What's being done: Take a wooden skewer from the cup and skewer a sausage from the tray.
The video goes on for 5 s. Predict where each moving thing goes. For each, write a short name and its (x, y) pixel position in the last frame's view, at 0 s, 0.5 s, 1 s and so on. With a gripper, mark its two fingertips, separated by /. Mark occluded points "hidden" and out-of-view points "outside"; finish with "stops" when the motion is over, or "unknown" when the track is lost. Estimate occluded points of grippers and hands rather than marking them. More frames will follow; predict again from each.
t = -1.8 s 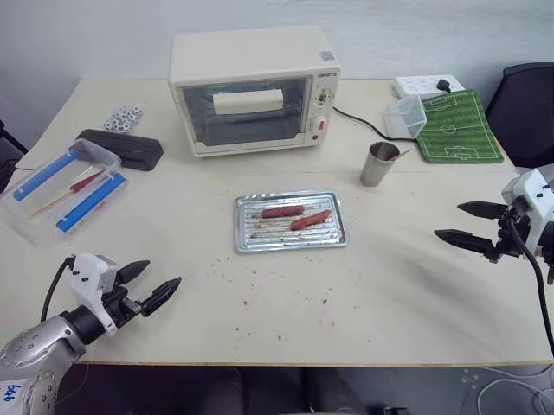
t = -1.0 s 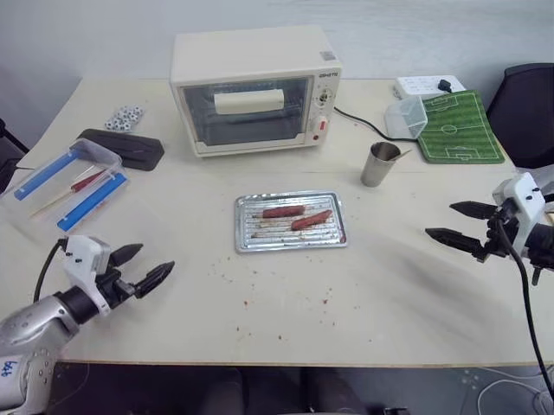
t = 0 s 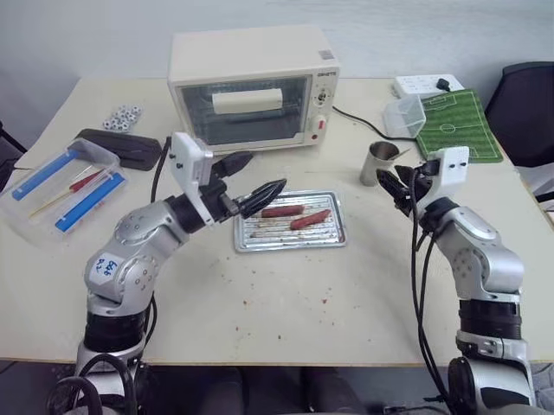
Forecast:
left gripper: (254, 154)/(287, 179) (256, 155)/(287, 180) (256, 155)/(287, 180) (256, 154)/(287, 179) (255, 152)/(287, 178) (256, 149)/(288, 176) (257, 146)/(289, 173) stops
right gripper: (395, 166)/(377, 169) (402, 157)/(383, 159) (402, 155)/(383, 157) (401, 155)/(381, 158) (396, 156)/(375, 159) (396, 155)/(375, 158) (396, 154)/(376, 158) (397, 156)/(376, 159) (399, 153)/(378, 157) stops

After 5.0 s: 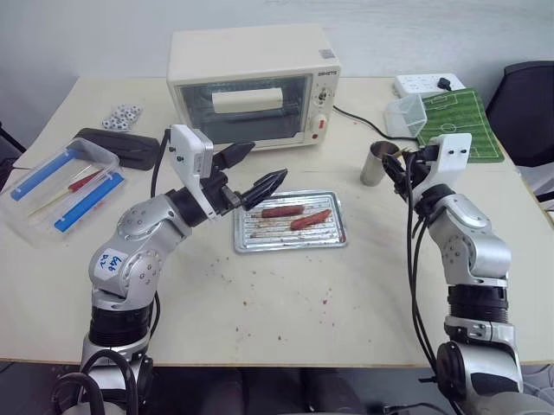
wooden skewer: (388, 161) (388, 161) (388, 161) (388, 161) (388, 161) (388, 161) (388, 161) (388, 161) (388, 161) (387, 160) (371, 153)
right gripper: (403, 151)/(382, 155) (404, 150)/(383, 153) (405, 149)/(385, 152) (407, 149)/(387, 151) (403, 149)/(393, 151) (404, 149)/(392, 151) (406, 151)/(386, 154) (399, 155)/(380, 157) (398, 157)/(378, 159) (394, 153)/(382, 155) (391, 147)/(386, 149)

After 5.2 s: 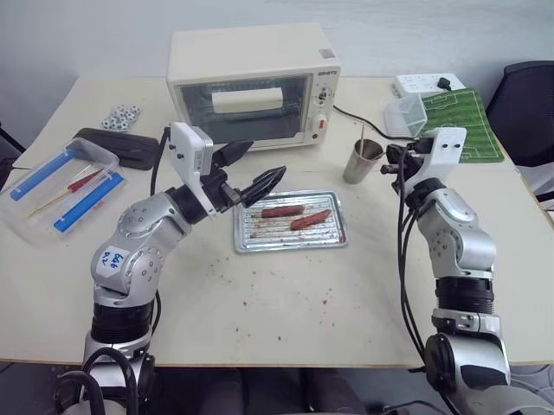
wooden skewer: (380, 156) (380, 140) (366, 133) (299, 176) (274, 179) (271, 174) (269, 170) (269, 168) (272, 167) (268, 152) (238, 168)
wooden skewer: (361, 149) (357, 148) (356, 147) (353, 145) (350, 144) stops
left gripper: (255, 142)/(287, 167) (255, 142)/(287, 168) (247, 157)/(274, 190) (229, 169)/(255, 209) (234, 164)/(261, 199) (242, 168)/(260, 192) (249, 171)/(259, 185) (255, 169)/(261, 179) (261, 172)/(266, 177) (254, 163)/(259, 168) (218, 181)/(223, 186)
right gripper: (391, 145)/(387, 147) (399, 124)/(396, 126) (393, 106)/(391, 109) (325, 146)/(324, 149) (297, 151)/(296, 154) (295, 147)/(295, 151) (293, 143)/(294, 147) (293, 144)/(293, 148) (294, 140)/(296, 145) (294, 134)/(297, 155) (326, 191)/(314, 220)

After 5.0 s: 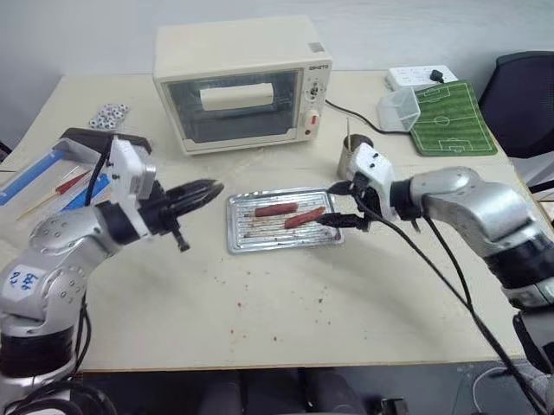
wooden skewer: (238, 168) (229, 195) (229, 195) (229, 193) (229, 191) (229, 187) (232, 225) (240, 218) (249, 221) (253, 221) (255, 220)
red sausage: (305, 218) (306, 218) (304, 219) (302, 219) (306, 217) (312, 212) (319, 201) (313, 210) (310, 211) stops
left gripper: (218, 181)/(223, 186) (214, 202)/(218, 207) (215, 202)/(219, 207) (215, 199)/(220, 205) (215, 196)/(219, 202) (213, 193)/(217, 199) (211, 227)/(215, 233) (219, 220)/(222, 227) (230, 222)/(234, 230) (233, 221)/(236, 229) (235, 220)/(237, 227)
right gripper: (326, 191)/(314, 220) (299, 201)/(300, 231) (300, 210)/(301, 233) (298, 213)/(298, 227) (302, 211)/(300, 222) (308, 206)/(306, 217) (315, 195)/(316, 207) (309, 204)/(311, 217) (306, 206)/(307, 219) (303, 207)/(305, 221) (302, 208)/(304, 222)

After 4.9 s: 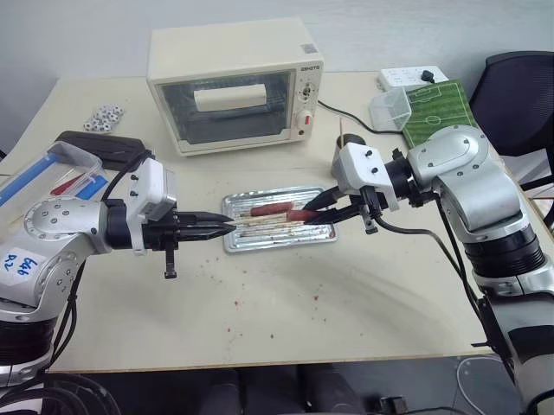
wooden skewer: (255, 220) (255, 220) (256, 219) (256, 220) (253, 220) (255, 217) (264, 216) (274, 213) (254, 202) (128, 191) (45, 180)
red sausage: (310, 214) (310, 214) (309, 213) (309, 213) (309, 213) (309, 213) (307, 212) (297, 208) (272, 194) (139, 176) (53, 167)
left gripper: (235, 220)/(237, 227) (235, 220)/(238, 226) (236, 219)/(240, 226) (236, 220)/(240, 227) (233, 220)/(235, 227) (235, 216)/(238, 223) (243, 214)/(247, 221) (254, 212)/(257, 220) (236, 207)/(240, 213) (118, 205)/(123, 208) (35, 196)/(41, 198)
right gripper: (302, 208)/(304, 222) (302, 208)/(303, 222) (301, 207)/(303, 221) (301, 207)/(302, 220) (302, 207)/(303, 220) (300, 207)/(301, 221) (298, 206)/(299, 220) (293, 198)/(295, 217) (293, 163)/(293, 204) (286, 145)/(283, 188) (274, 143)/(270, 185)

